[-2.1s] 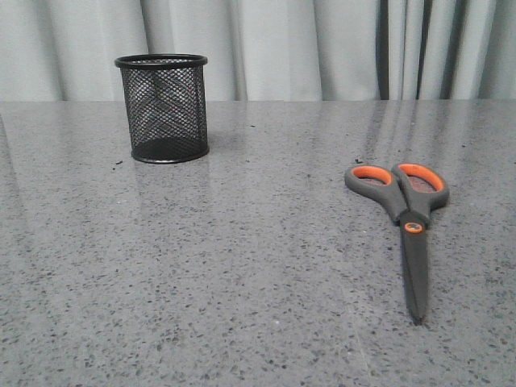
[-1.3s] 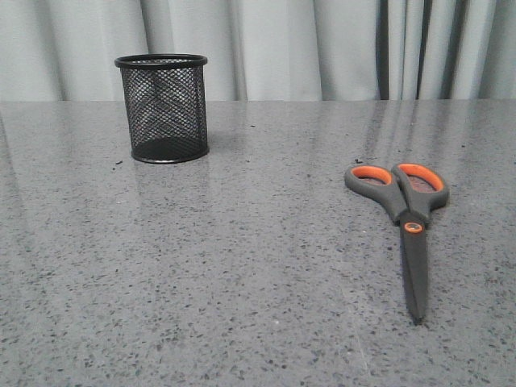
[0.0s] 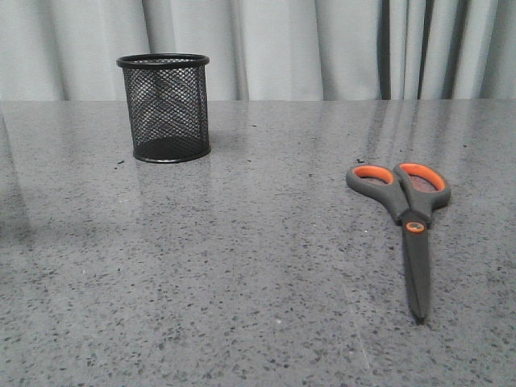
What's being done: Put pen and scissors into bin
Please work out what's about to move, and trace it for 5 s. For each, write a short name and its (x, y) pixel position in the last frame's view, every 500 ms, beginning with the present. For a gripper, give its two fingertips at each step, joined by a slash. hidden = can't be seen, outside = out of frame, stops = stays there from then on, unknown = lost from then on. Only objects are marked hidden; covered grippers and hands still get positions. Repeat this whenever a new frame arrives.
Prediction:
pink pen: hidden hidden hidden (2, 133) (69, 70) (142, 13) (159, 49) (151, 91) (158, 92) (163, 93) (163, 93)
robot's left gripper: outside outside/(10, 144) outside (1, 180)/(12, 178) outside outside (203, 28)/(216, 25) outside outside stops
robot's right gripper: outside outside outside outside outside outside outside outside outside (421, 102)/(476, 102) (382, 190)/(439, 187)

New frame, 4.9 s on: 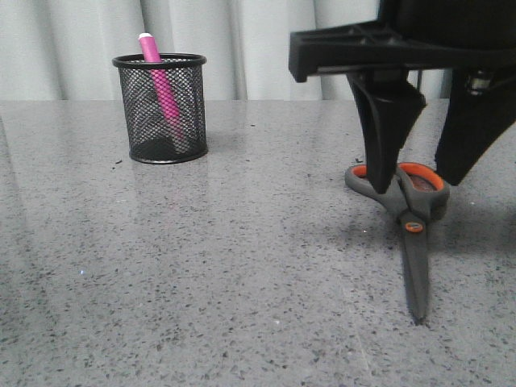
grey and orange scissors: (406, 216) (391, 214) (385, 208) hidden hidden (145, 52) (143, 57) (141, 61) stops
robot's right gripper: (380, 183)/(437, 179) (361, 230)/(415, 226) (377, 227)/(409, 227) (267, 32)/(287, 33) outside (138, 42)/(156, 41) (133, 20)/(179, 23) outside outside stops

